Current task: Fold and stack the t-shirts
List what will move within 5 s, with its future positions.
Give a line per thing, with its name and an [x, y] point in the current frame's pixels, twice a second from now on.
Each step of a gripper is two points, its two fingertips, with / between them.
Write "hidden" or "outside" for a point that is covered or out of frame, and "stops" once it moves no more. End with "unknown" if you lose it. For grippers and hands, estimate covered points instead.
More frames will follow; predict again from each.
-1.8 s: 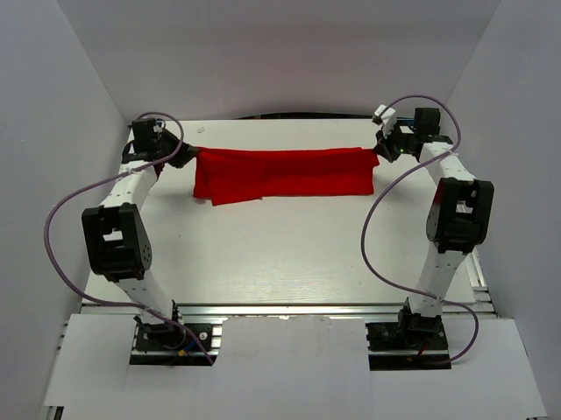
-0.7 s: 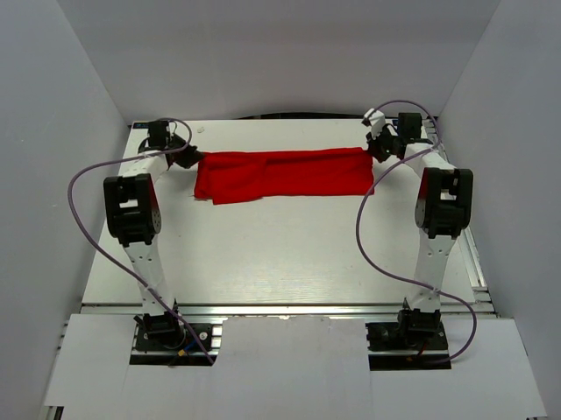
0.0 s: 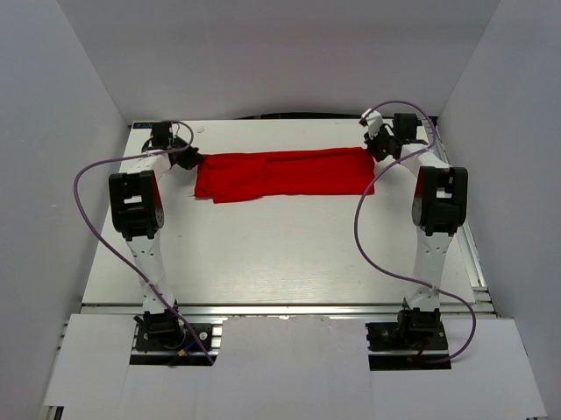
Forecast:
red t-shirt: [280, 175] [280, 175] [280, 175] [280, 175] [280, 175] [281, 175] [283, 176] [278, 190] [276, 196] stops
robot's left gripper: [203, 158]/[203, 158] [194, 152]/[199, 144] [181, 159]/[194, 145] [197, 178]/[214, 164] [204, 180]/[219, 169] [208, 178]/[216, 172] [215, 181]/[215, 181] [213, 211]/[213, 211] [207, 231]/[214, 225] [189, 218]/[202, 206] [181, 219]/[195, 206]
robot's right gripper: [369, 151]/[369, 151] [371, 151]/[380, 143] [359, 152]/[368, 140] [355, 176]/[362, 164] [354, 179]/[362, 167] [336, 193]/[339, 179] [332, 196]/[335, 181] [308, 214]/[305, 197] [271, 238]/[261, 222] [262, 248]/[254, 236] [258, 242]/[252, 232]

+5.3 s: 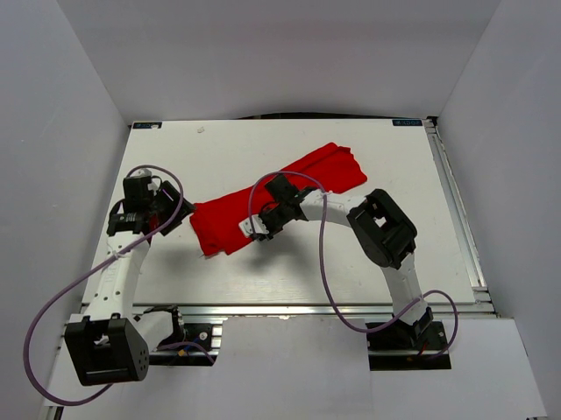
robot's left gripper: [180, 220]/[195, 207] [180, 220]/[194, 207] [180, 220]/[194, 207] [180, 221]/[194, 207] [186, 218]/[200, 205] [198, 224]/[210, 212] [202, 223]/[213, 213] stops
robot's right gripper: [255, 237]/[252, 232] [255, 236]/[255, 236] [243, 224]/[243, 224] [232, 210]/[232, 210] [238, 206]/[238, 206] [241, 198]/[241, 189] [241, 186]/[241, 181] [249, 213]/[248, 205] [251, 210]/[252, 202] [248, 209]/[248, 207] [249, 195]/[249, 195]

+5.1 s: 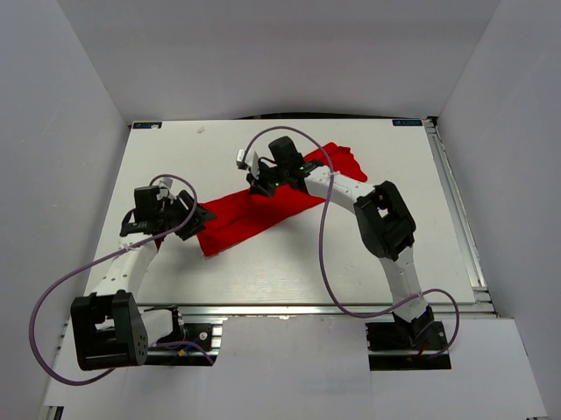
red t-shirt: [276, 199] [276, 199] [276, 199] [276, 199] [276, 199] [276, 199] [278, 199] [278, 194] [281, 185] [293, 183] [294, 183]
robot's left gripper: [205, 226]/[216, 216] [205, 228]/[216, 218] [201, 230]/[212, 220] [189, 237]/[205, 224] [195, 233]/[212, 218] [197, 232]/[214, 218] [205, 227]/[211, 222] [206, 210]/[208, 208] [229, 179]/[231, 178] [254, 178]/[256, 176] [264, 180]/[266, 178]
robot's right gripper: [249, 192]/[249, 192] [250, 192]/[250, 192] [254, 194]/[255, 191] [263, 187]/[266, 175] [281, 185]/[286, 169] [286, 193]/[291, 177] [290, 188]/[296, 172] [298, 187]/[304, 171] [316, 180]/[325, 166] [332, 182]/[341, 169] [334, 186]/[344, 172]

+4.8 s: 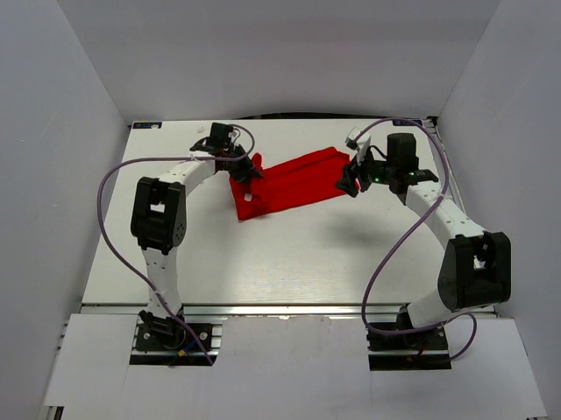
robot's left gripper: [261, 178]/[263, 177] [266, 179]/[268, 177] [270, 181]/[283, 168] [267, 165]/[284, 150] [201, 174]/[220, 158] [201, 197]/[220, 181] [201, 201]/[220, 185] [211, 202]/[228, 186] [237, 186]/[250, 175] [254, 183]/[261, 177] [254, 185]/[260, 181]
robot's right gripper: [334, 184]/[344, 171] [334, 188]/[344, 174] [336, 186]/[346, 173] [324, 194]/[329, 183] [265, 197]/[267, 195] [259, 191]/[260, 190] [279, 182]/[280, 181] [293, 172]/[294, 172] [290, 177]/[292, 174] [278, 189]/[280, 186] [274, 188]/[276, 185]

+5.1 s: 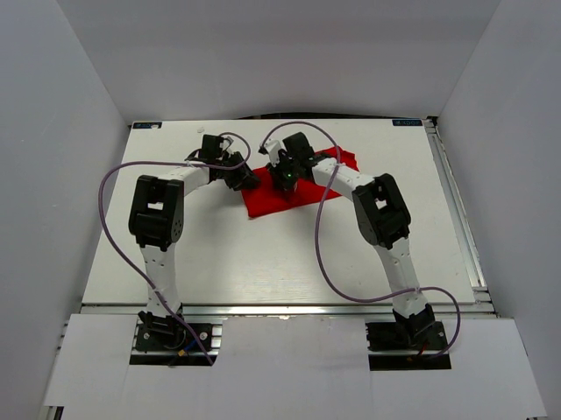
robot's left gripper: [254, 186]/[259, 181] [253, 186]/[258, 182] [253, 186]/[258, 182] [253, 186]/[258, 182] [253, 186]/[257, 183] [253, 186]/[258, 181] [250, 175]/[266, 161] [235, 160]/[251, 148] [232, 173]/[248, 160] [230, 174]/[246, 160] [231, 178]/[246, 165]
robot's right gripper: [276, 186]/[278, 184] [301, 172]/[303, 171] [296, 167]/[297, 166] [278, 198]/[279, 196] [293, 190]/[294, 188] [300, 181]/[301, 179] [329, 166]/[342, 159] [344, 170]/[360, 165] [345, 171]/[360, 168] [337, 171]/[349, 168] [342, 171]/[343, 171]

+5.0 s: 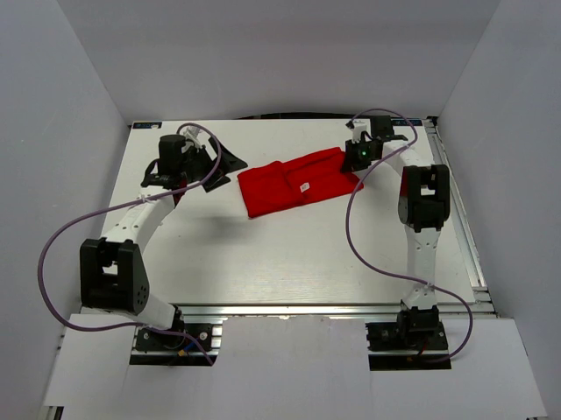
red t-shirt: [299, 182] [294, 181] [275, 184] [268, 191] [265, 192] [264, 192] [264, 192] [264, 192] [263, 192] [260, 195] [259, 197]
robot's left gripper: [231, 178]/[246, 165] [231, 190]/[247, 176] [228, 193]/[245, 180] [224, 194]/[240, 180] [219, 194]/[236, 181] [211, 195]/[229, 182] [209, 195]/[227, 181] [209, 196]/[227, 183] [209, 196]/[227, 182] [208, 196]/[226, 182] [213, 204]/[230, 189]
robot's right gripper: [342, 171]/[343, 171] [328, 157]/[328, 157] [276, 161]/[276, 161] [257, 178]/[257, 178] [240, 196]/[249, 184] [226, 191]/[235, 177] [252, 181]/[260, 164] [257, 189]/[263, 177] [260, 195]/[261, 194] [239, 211]/[241, 201] [252, 190]/[256, 180]

